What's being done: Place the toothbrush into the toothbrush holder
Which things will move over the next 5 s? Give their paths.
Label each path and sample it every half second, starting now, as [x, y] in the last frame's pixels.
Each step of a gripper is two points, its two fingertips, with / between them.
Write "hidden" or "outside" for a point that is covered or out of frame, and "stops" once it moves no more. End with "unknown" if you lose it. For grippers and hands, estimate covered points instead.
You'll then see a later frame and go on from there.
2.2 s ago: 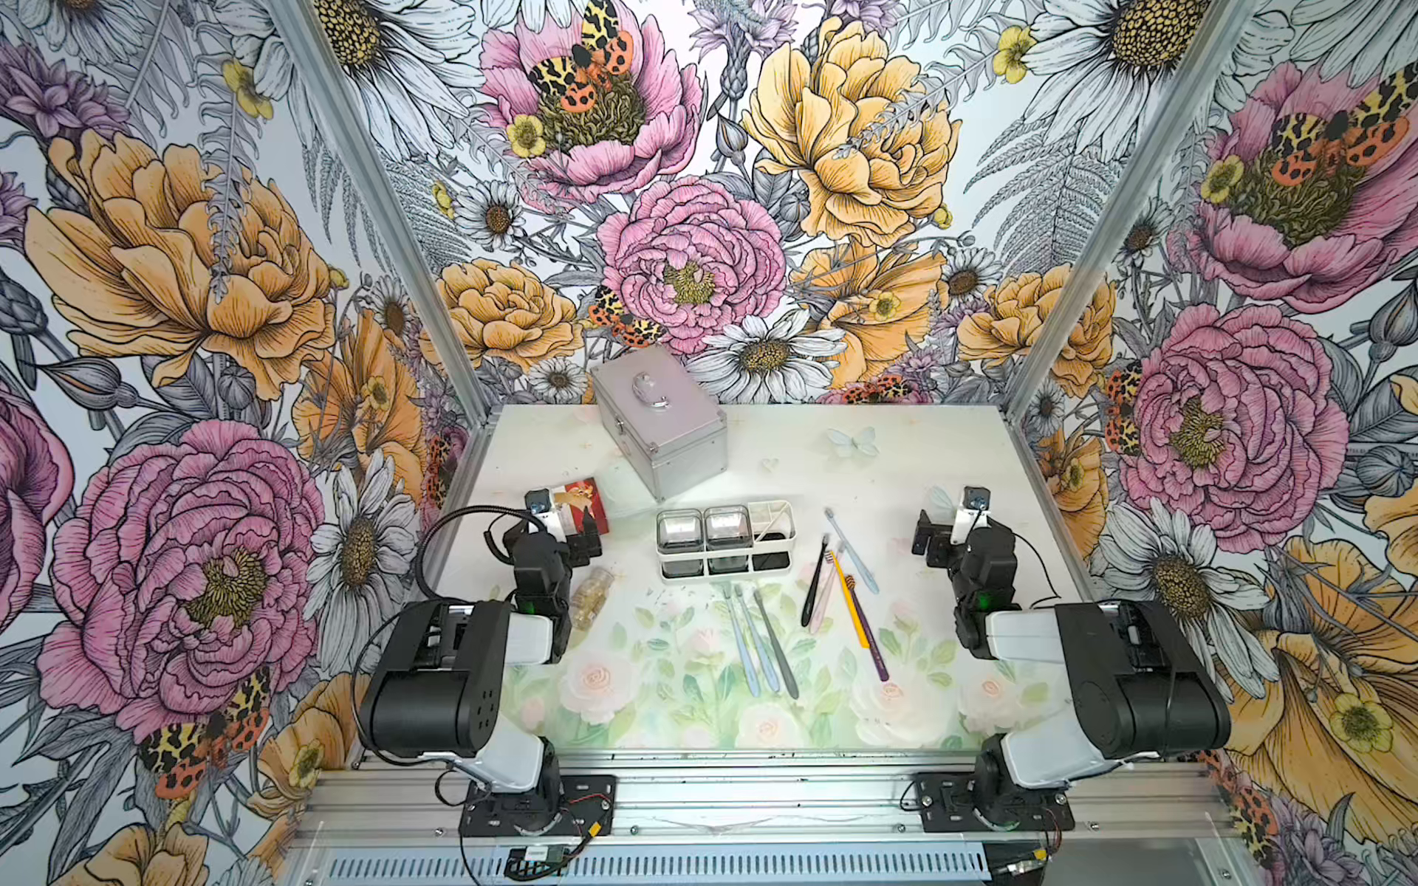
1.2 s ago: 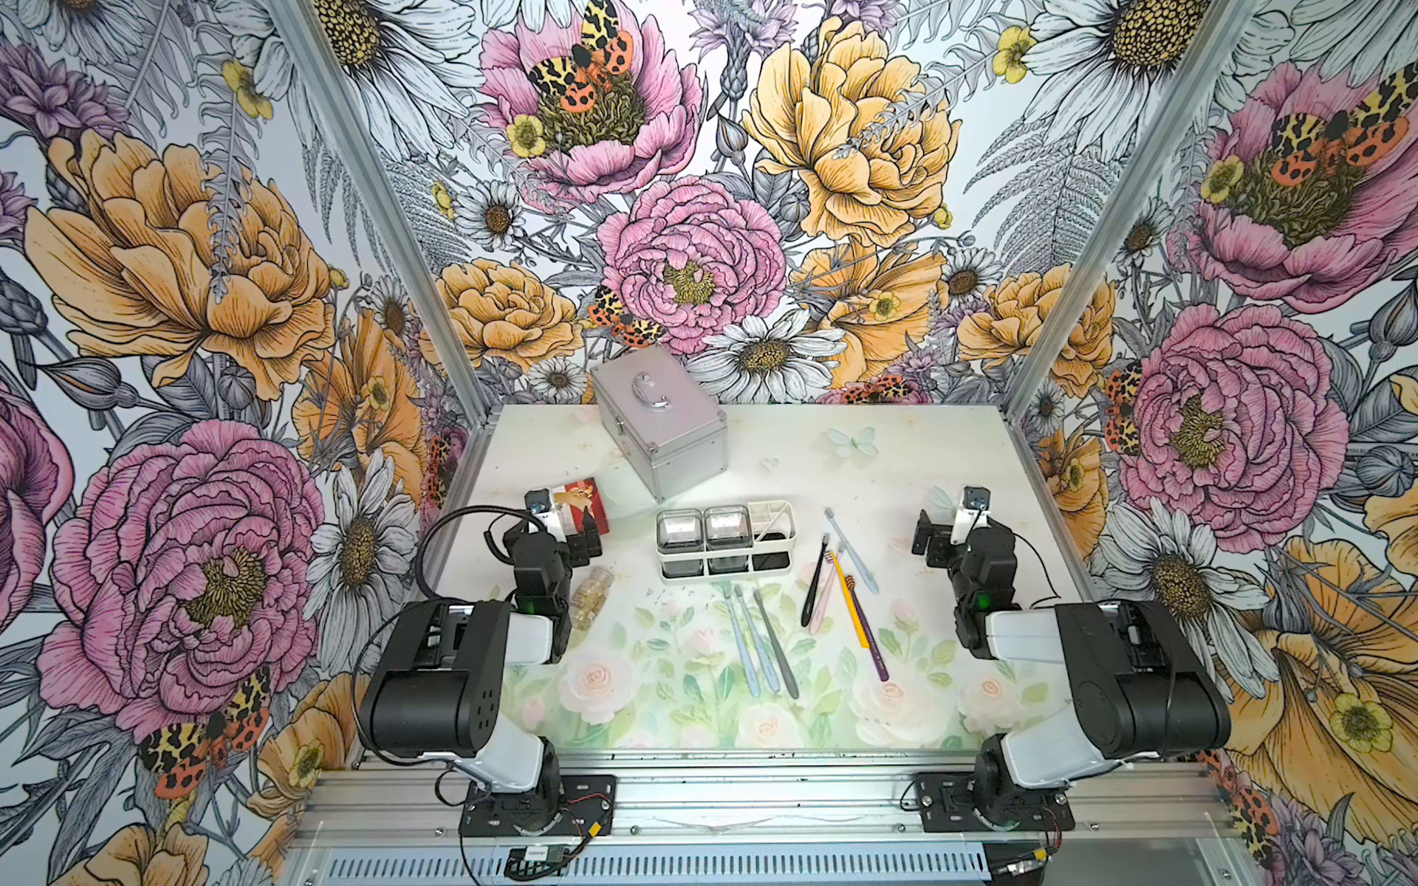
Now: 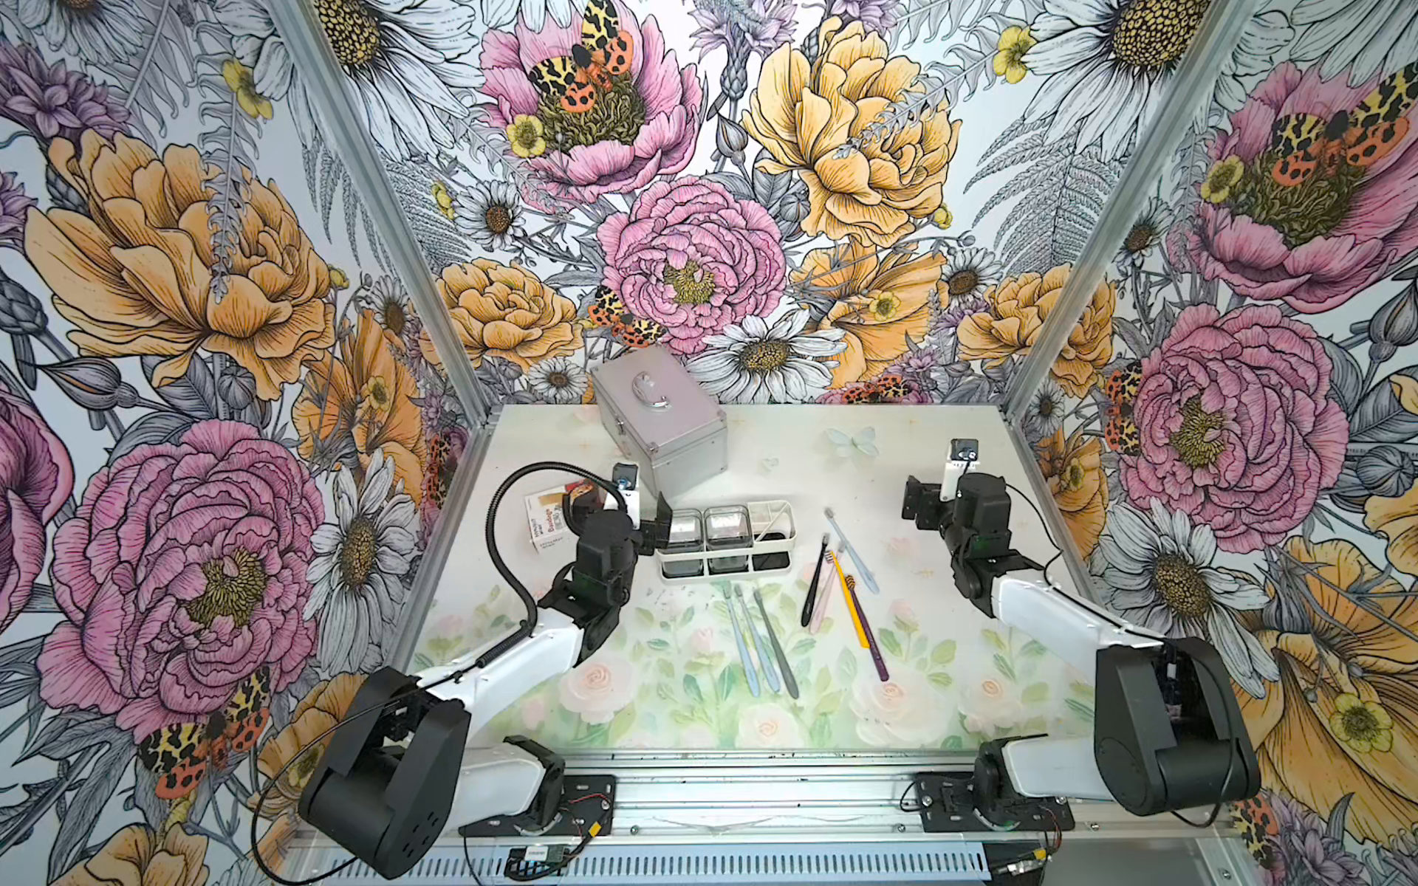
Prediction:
gray toothbrush: [776, 642] [776, 642] [776, 642] [776, 642] [776, 642] [781, 641] [790, 634] [797, 622] [813, 602] [825, 597] [833, 591]
robot's left gripper: [598, 488]/[657, 496] [607, 521]/[668, 524] [605, 539]/[666, 541] [587, 537]/[647, 533] [586, 544]/[646, 539] [587, 548]/[646, 541] [592, 552]/[650, 546] [658, 528]/[710, 531] [744, 533]/[785, 542] [784, 539]/[819, 548] [815, 538]/[839, 543]
robot's right gripper: [910, 480]/[965, 482] [842, 529]/[892, 527] [771, 596]/[805, 588] [760, 618]/[789, 609] [767, 626]/[789, 619] [777, 623]/[782, 621] [778, 621]/[780, 620] [785, 596]/[788, 595] [797, 578]/[800, 577] [814, 572]/[817, 571] [823, 571]/[826, 570]

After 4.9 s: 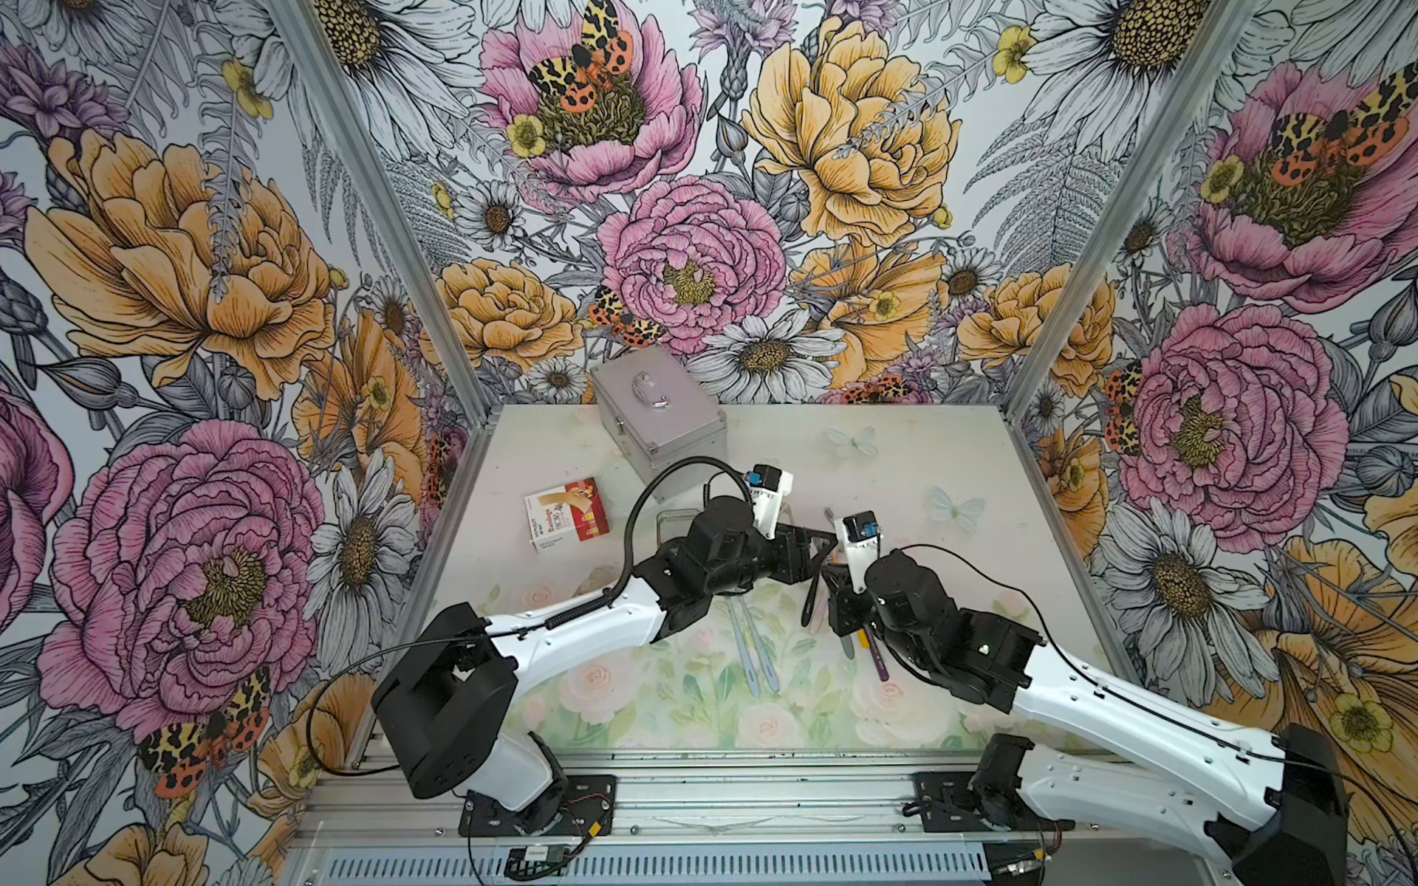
gray toothbrush: [833, 591] [833, 587] [835, 585] [827, 571] [794, 521] [758, 494] [748, 493] [748, 498] [755, 502] stops
robot's left gripper: [811, 535]/[837, 541] [836, 545]/[841, 546] [839, 543]/[841, 543] [831, 532]/[833, 533] [811, 464]/[813, 465] [760, 429]/[763, 430] [760, 430]/[763, 431] [763, 439]/[765, 440] [771, 478]/[773, 479] [759, 474]/[787, 486] [759, 451]/[798, 467]
robot's right gripper: [823, 571]/[825, 570] [829, 570]/[832, 569] [833, 566]/[836, 566] [831, 568]/[857, 562] [851, 563]/[886, 559] [865, 562]/[900, 560] [864, 566]/[899, 565] [865, 567]/[900, 566] [867, 569]/[902, 569] [866, 570]/[902, 570] [838, 584]/[872, 579]

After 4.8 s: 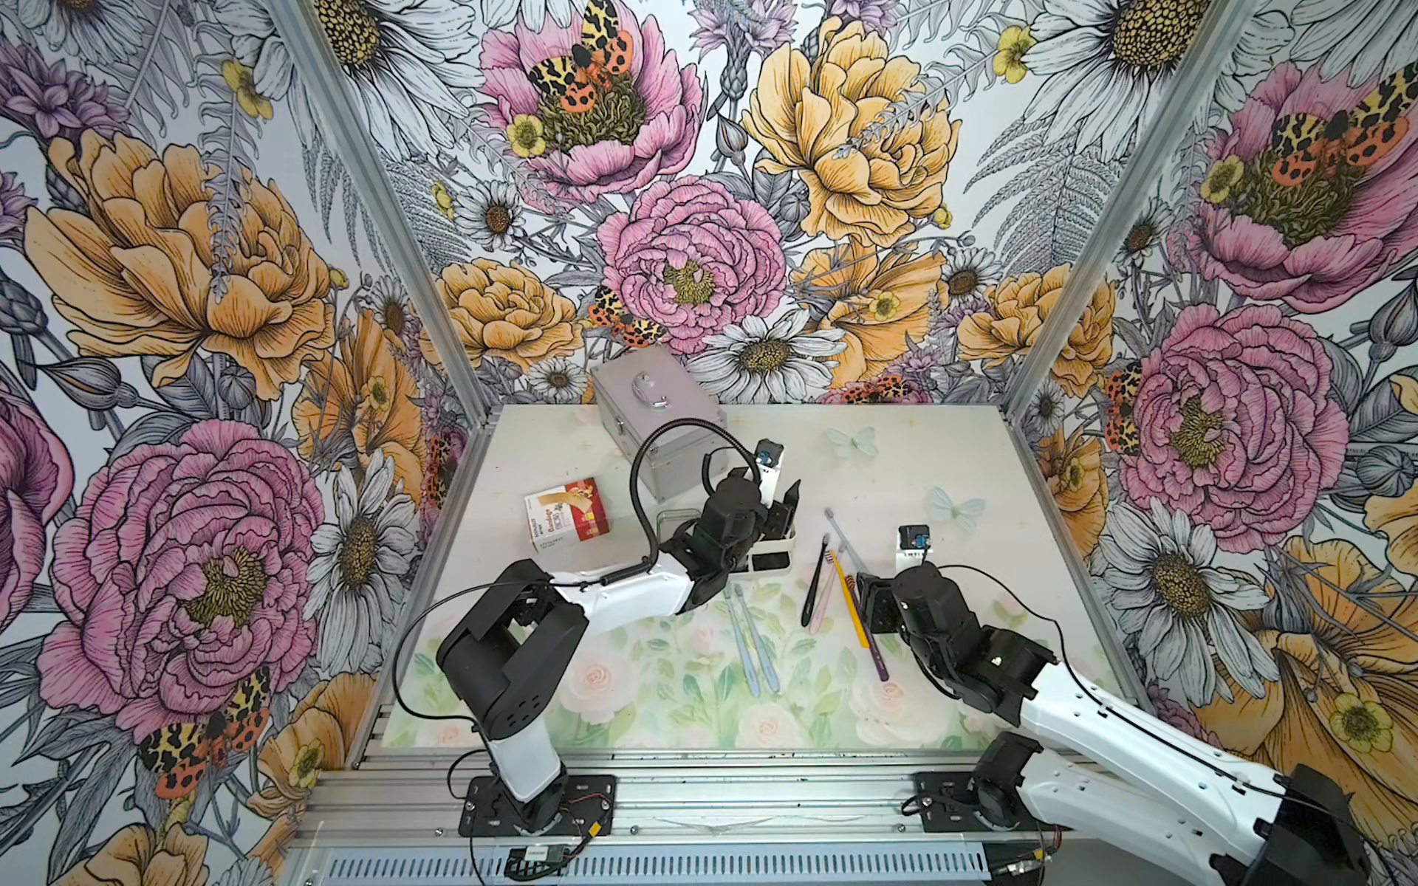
light blue toothbrush: [756, 638] [756, 638] [756, 638] [756, 638] [759, 634] [764, 626] [775, 607] [784, 596] stops
robot's left gripper: [764, 468]/[798, 483] [712, 459]/[755, 469] [665, 540]/[707, 545] [661, 541]/[704, 545] [655, 547]/[698, 550] [662, 553]/[704, 555] [693, 547]/[734, 549] [733, 543]/[766, 541] [757, 542]/[788, 541] [771, 544]/[787, 544] [781, 540]/[784, 540]
robot's right gripper: [859, 577]/[894, 576] [791, 597]/[816, 588] [751, 634]/[768, 622] [755, 648]/[770, 638] [763, 641]/[767, 639] [769, 638]/[774, 635] [777, 611]/[782, 608] [787, 602]/[792, 599] stops

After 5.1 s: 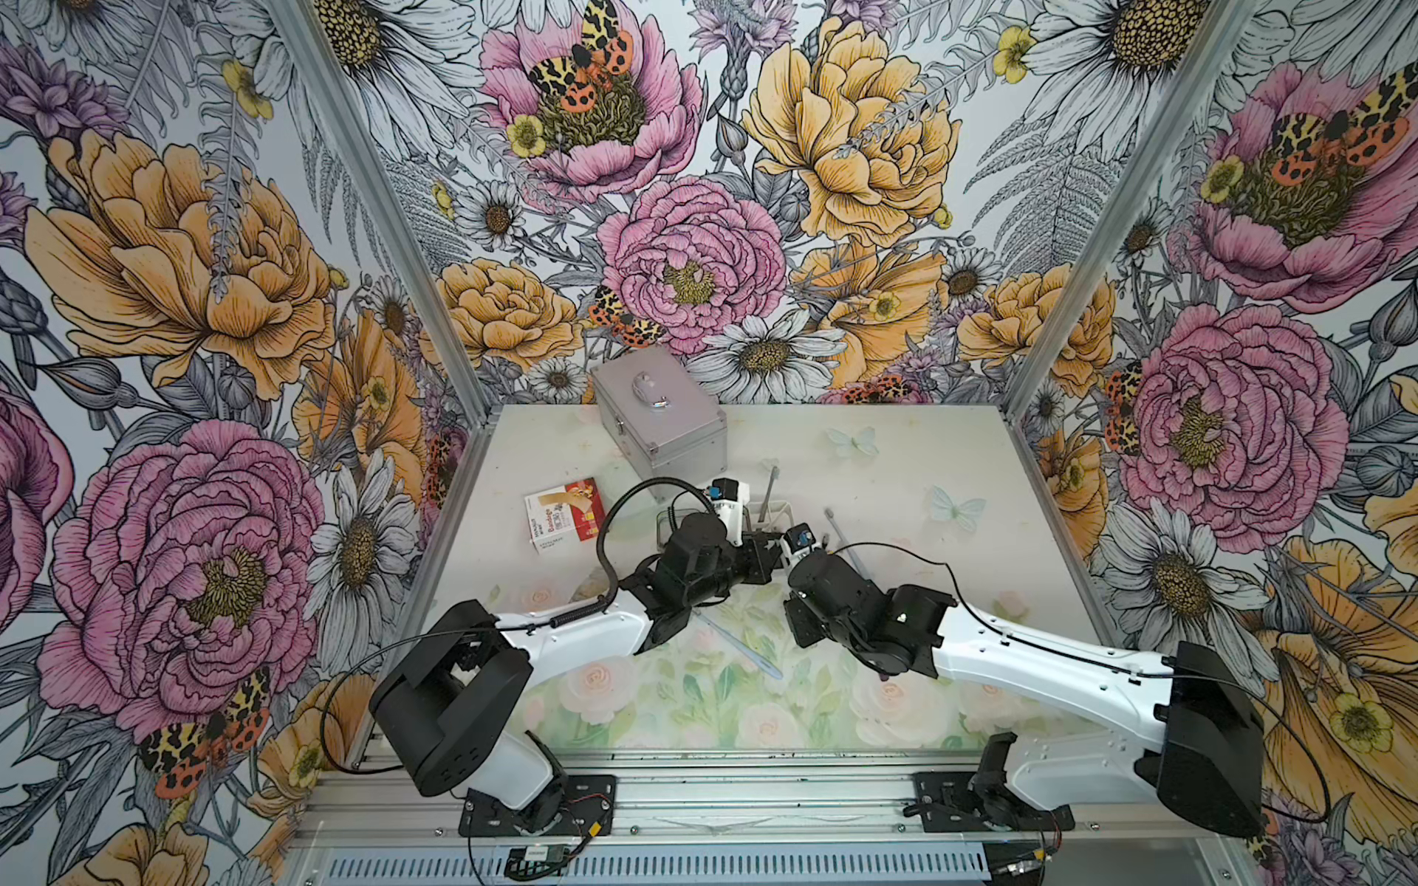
light blue toothbrush: [791, 591] [793, 585] [793, 538] [780, 523] [767, 509] stops
robot's left gripper: [784, 539]/[786, 539] [784, 537]/[787, 537] [791, 487]/[794, 488] [779, 468]/[783, 470] [773, 453]/[777, 455] [773, 446]/[776, 448] [773, 439]/[776, 441] [776, 451]/[779, 453] [771, 465]/[774, 467] [767, 475]/[770, 476] [751, 476]/[770, 483]
robot's right gripper: [792, 597]/[797, 594] [796, 594]/[811, 588] [807, 587]/[843, 575] [821, 583]/[858, 573] [826, 584]/[863, 575] stops

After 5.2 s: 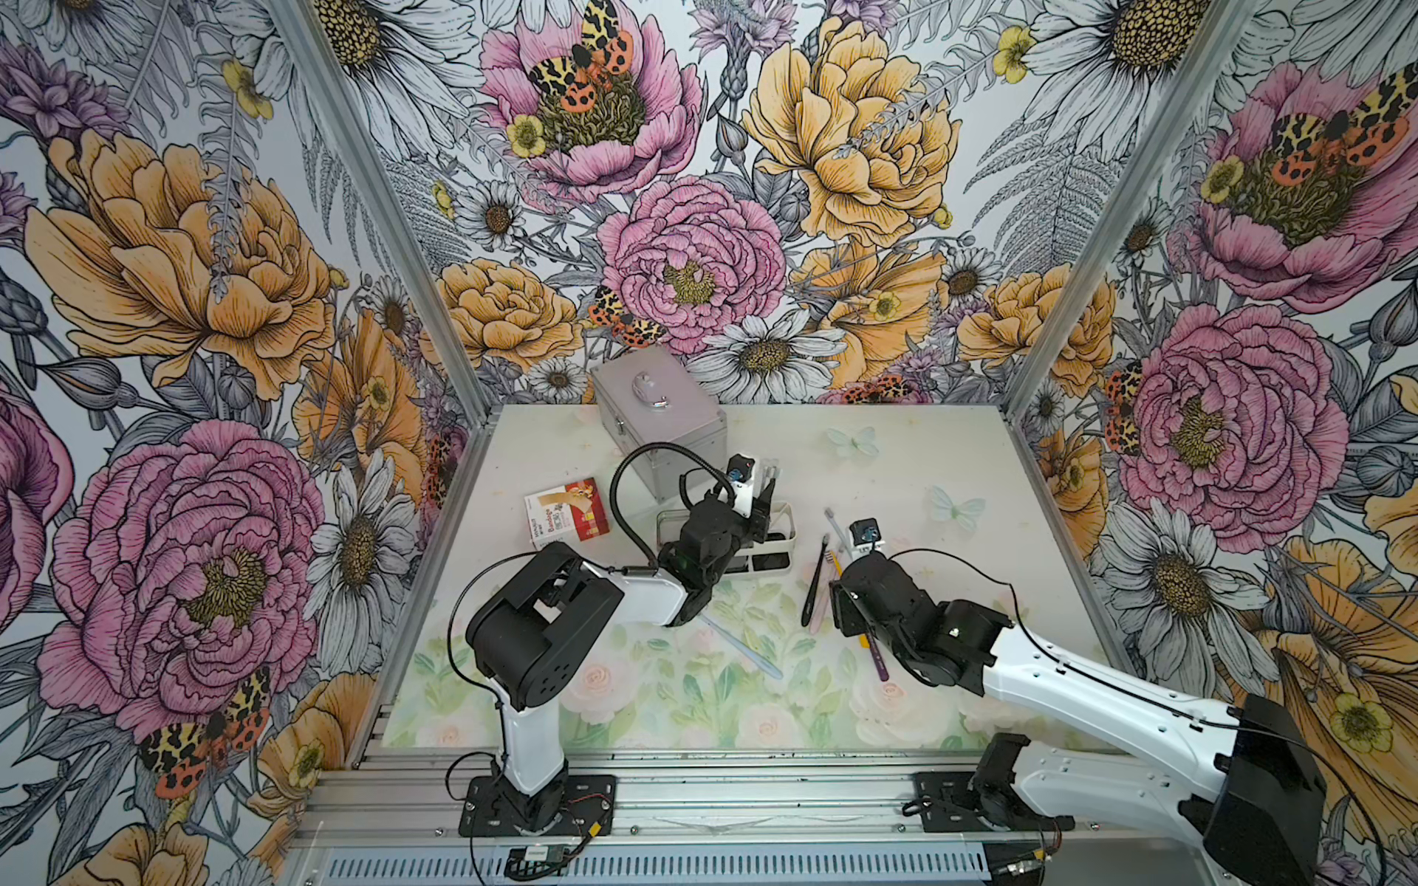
pale teal toothbrush: [736, 642] [736, 642] [736, 642] [736, 642] [736, 642] [736, 642] [738, 639] [742, 633] [751, 619] [762, 601] [772, 586]
robot's left gripper: [750, 473]/[774, 482] [748, 465]/[780, 477] [705, 473]/[745, 481] [655, 532]/[695, 533] [647, 543]/[688, 541] [643, 545]/[684, 543] [646, 548]/[686, 545] [654, 549]/[694, 546] [678, 536]/[716, 534] [693, 527]/[728, 524] [708, 530]/[739, 525]
robot's right gripper: [832, 585]/[870, 577] [826, 594]/[861, 584] [786, 633]/[813, 615] [748, 654]/[768, 636] [747, 656]/[763, 641] [753, 661]/[766, 649] [753, 662]/[763, 653] [755, 660]/[760, 656] [761, 653]/[766, 648] [770, 623]/[776, 619] [777, 611]/[783, 606]

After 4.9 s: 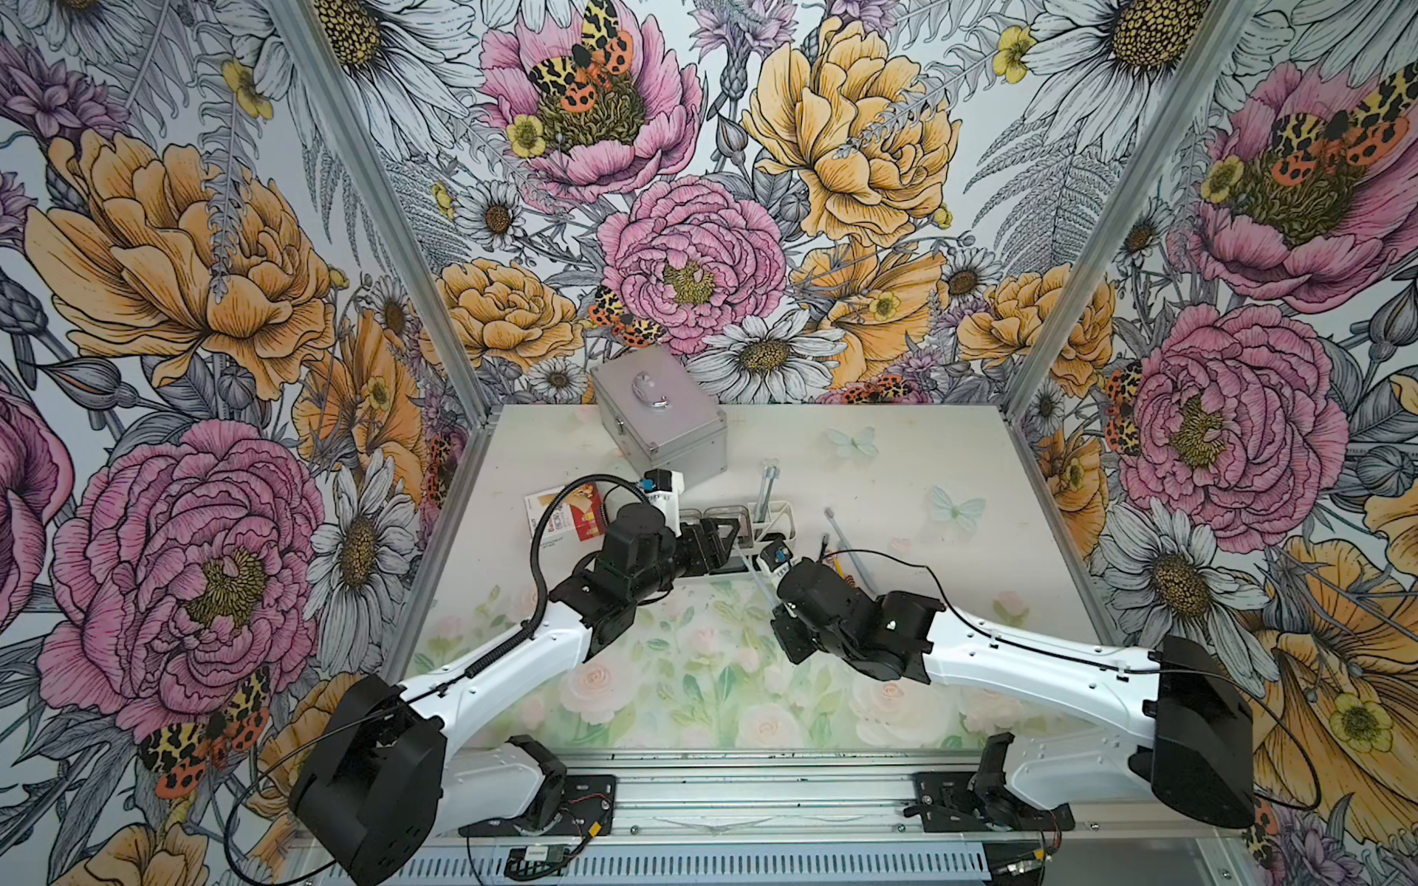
pale teal toothbrush: [771, 587] [778, 583] [780, 580] [782, 578] [782, 576] [780, 571] [787, 552] [776, 536] [754, 520] [766, 515] [762, 501]
robot's left gripper: [705, 529]/[738, 525] [725, 532]/[753, 527] [751, 527]/[767, 524] [766, 525]/[768, 525] [768, 524]/[770, 524] [768, 523]/[771, 523] [773, 491]/[776, 491] [774, 483]/[777, 485] [755, 476]/[758, 477] [774, 463]/[778, 465] [770, 449]/[774, 450]
robot's right gripper: [776, 613]/[782, 609] [780, 606]/[786, 602] [782, 603]/[788, 599] [786, 600]/[792, 595] [786, 599]/[792, 595] [785, 608]/[811, 591] [800, 610]/[831, 593] [804, 600]/[836, 584] [812, 596]/[846, 582] [833, 586]/[868, 575] [838, 583]/[873, 573]

